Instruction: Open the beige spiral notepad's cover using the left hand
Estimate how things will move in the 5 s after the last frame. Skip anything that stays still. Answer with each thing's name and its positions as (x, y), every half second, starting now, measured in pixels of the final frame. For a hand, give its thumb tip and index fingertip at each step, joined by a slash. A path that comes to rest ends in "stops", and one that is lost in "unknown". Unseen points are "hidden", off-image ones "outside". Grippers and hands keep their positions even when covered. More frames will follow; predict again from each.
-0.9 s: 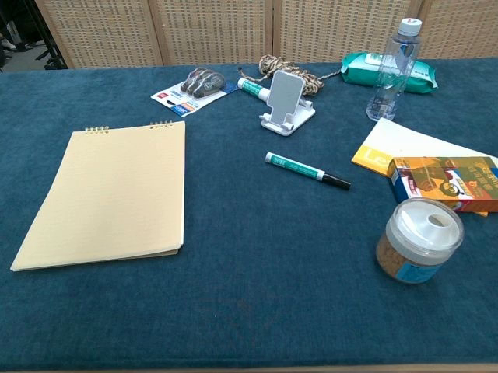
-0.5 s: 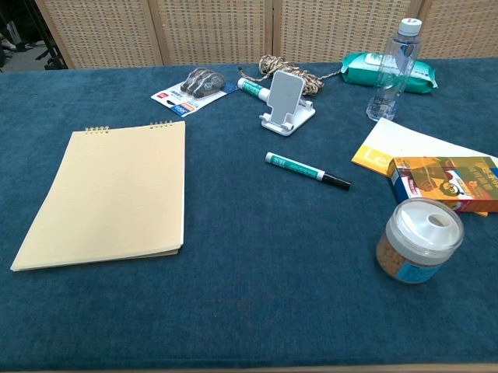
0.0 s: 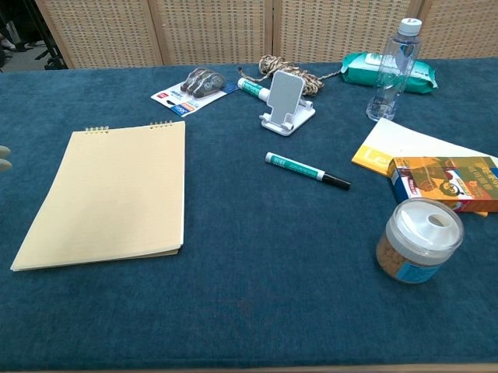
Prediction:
beige spiral notepad: (114, 195) (114, 195) (114, 195) (114, 195) (114, 195) (115, 195) (113, 196) (108, 200) (103, 204) (90, 228) (66, 261)
left robot hand: (0, 221)/(11, 166) (0, 262)/(41, 209) (1, 270)/(44, 218) (5, 266)/(47, 214) (14, 265)/(56, 214) (19, 254)/(43, 230) (18, 248)/(29, 241) (10, 245)/(20, 238) (5, 219)/(13, 212) (1, 209)/(2, 202) outside

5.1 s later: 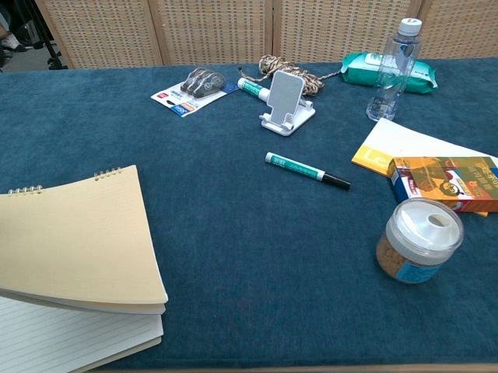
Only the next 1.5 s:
beige spiral notepad: (61, 268) (56, 263) (55, 217) (54, 194)

